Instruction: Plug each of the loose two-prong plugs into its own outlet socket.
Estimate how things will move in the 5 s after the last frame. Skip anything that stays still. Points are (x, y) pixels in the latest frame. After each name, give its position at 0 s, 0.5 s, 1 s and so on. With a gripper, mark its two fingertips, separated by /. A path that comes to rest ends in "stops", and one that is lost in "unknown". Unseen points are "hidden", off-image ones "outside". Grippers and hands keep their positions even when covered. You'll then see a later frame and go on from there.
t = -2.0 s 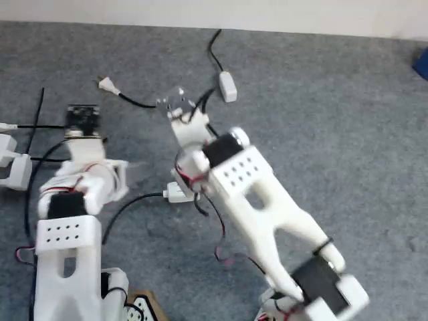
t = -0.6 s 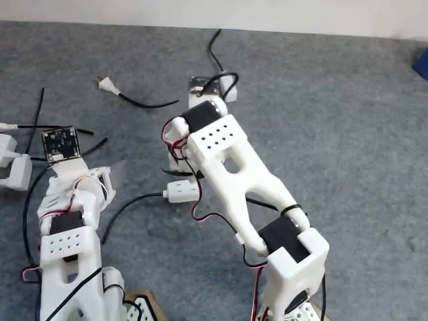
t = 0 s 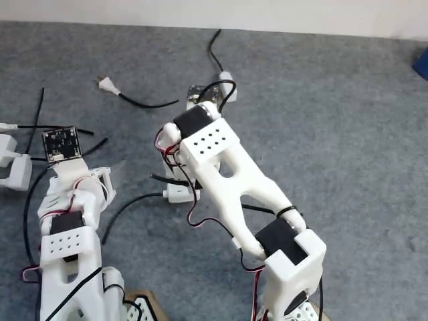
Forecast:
white outlet socket with black cord: (182, 193) (183, 194) (183, 194) (182, 193) (182, 192) (185, 190) (185, 189) (184, 186) (183, 180) (183, 174) hidden
left gripper: (84, 173)/(125, 161) (84, 173)/(125, 161) (84, 173)/(125, 161) (84, 173)/(125, 161) (84, 173)/(125, 161) (84, 173)/(125, 161) (94, 172)/(138, 168) (115, 170)/(153, 176) (147, 168)/(169, 184) (179, 166)/(185, 193) (131, 141)/(140, 164)
right gripper: (190, 186)/(203, 184) (191, 187)/(204, 185) (191, 187)/(204, 185) (190, 187)/(202, 185) (188, 184)/(201, 182) (189, 183)/(204, 180) (213, 155)/(237, 146) (236, 154)/(267, 138) (249, 203)/(278, 182) (262, 253)/(289, 226) (262, 253)/(289, 226)

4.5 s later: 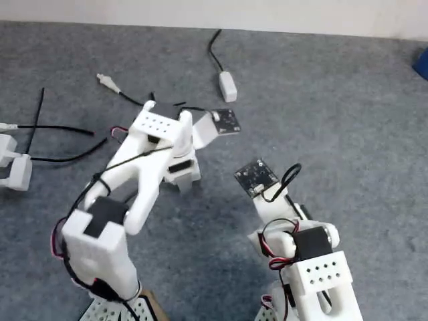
white outlet socket with black cord: (183, 174) hidden hidden hidden (45, 169) stops
left gripper: (179, 166)/(185, 193) (131, 141)/(140, 164) (84, 117)/(96, 135) (32, 146)/(45, 160) (28, 142)/(48, 160) (162, 95)/(180, 118) (219, 69)/(234, 96) (222, 64)/(234, 94) (228, 64)/(237, 96) (227, 64)/(236, 96) (224, 64)/(235, 95)
right gripper: (262, 253)/(289, 226) (262, 253)/(289, 226) (262, 253)/(289, 226) (262, 253)/(289, 226) (262, 253)/(290, 226) (267, 249)/(296, 228) stops

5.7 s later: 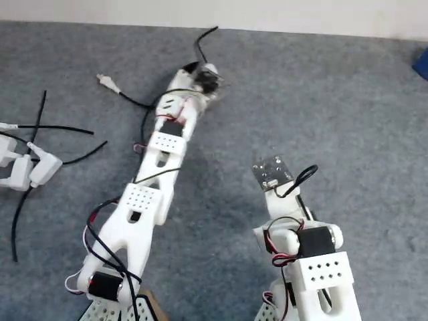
white outlet socket with black cord: (211, 76) (205, 73) (199, 68) hidden hidden hidden hidden (193, 173) (154, 135) (96, 145) hidden
left gripper: (199, 62)/(226, 86) (187, 67)/(221, 82) (186, 73)/(204, 80) (171, 90)/(188, 97) (179, 107)/(193, 118) (221, 136)/(230, 151) (204, 150)/(212, 166) (187, 164)/(194, 181) (145, 129)/(154, 145) (87, 139)/(96, 158) (172, 192)/(175, 209)
right gripper: (265, 249)/(294, 226) (265, 249)/(294, 226) (265, 249)/(294, 226) (265, 249)/(294, 226) (268, 248)/(297, 227) (280, 244)/(311, 229) (285, 245)/(316, 231) stops

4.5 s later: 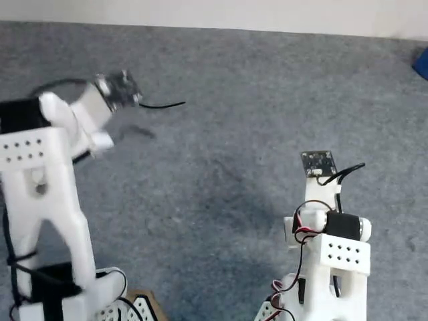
white outlet socket with black cord: (96, 145) hidden (239, 253) (238, 255) (237, 256) (234, 260) (226, 268) (220, 275) (223, 276) (228, 281) (229, 283)
left gripper: (87, 139)/(96, 158) (172, 192)/(175, 209) (216, 197)/(217, 216) (217, 193)/(218, 216) (220, 201)/(220, 224) (224, 212)/(221, 233) (219, 232)/(210, 249) (216, 248)/(202, 263) (220, 254)/(205, 268) (227, 262)/(213, 276) (226, 268)/(212, 283)
right gripper: (290, 246)/(320, 233) (288, 246)/(318, 232) (294, 246)/(324, 234) (299, 247)/(329, 236) (304, 247)/(333, 239) (308, 247)/(336, 241) (308, 247)/(337, 241) (313, 248)/(341, 243) (339, 251)/(365, 254) (377, 259)/(396, 273) (392, 267)/(407, 284)

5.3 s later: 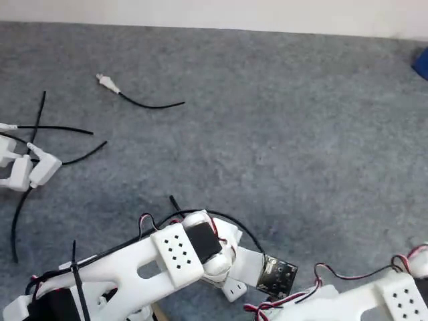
white outlet socket with black cord: (229, 283) (229, 283) (229, 283) (229, 283) (229, 283) hidden hidden (174, 214) (181, 222) (186, 231) (187, 233)
left gripper: (227, 270)/(213, 286) (230, 272)/(216, 291) (230, 272)/(216, 291) (230, 272)/(216, 291) (232, 273)/(218, 293) (215, 257)/(208, 275) (185, 228)/(187, 247) (160, 207)/(168, 228) (158, 211)/(166, 234) (157, 208)/(168, 229) (167, 222)/(178, 251)
right gripper: (407, 278)/(418, 296) outside outside outside outside outside outside (281, 216)/(313, 201) (259, 226)/(287, 204) stops

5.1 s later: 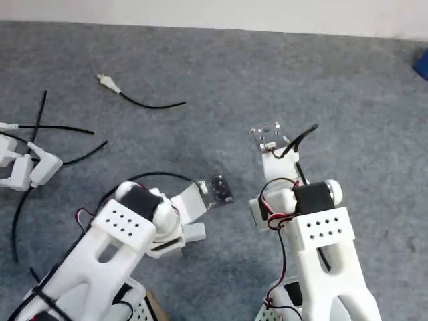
white outlet socket with black cord: (187, 233) (187, 230) hidden hidden hidden hidden hidden hidden (180, 225) (180, 219) (178, 204)
left gripper: (170, 226)/(181, 257) (182, 218)/(190, 241) (194, 207)/(198, 227) (172, 180)/(177, 198) (115, 154)/(122, 173) (178, 214)/(182, 235) (177, 209)/(181, 228) (176, 204)/(180, 222) (174, 202)/(179, 220) (172, 206)/(176, 228) (159, 192)/(164, 213)
right gripper: (257, 228)/(286, 206) (259, 231)/(286, 207) (278, 229)/(306, 210) (295, 228)/(324, 213) stops

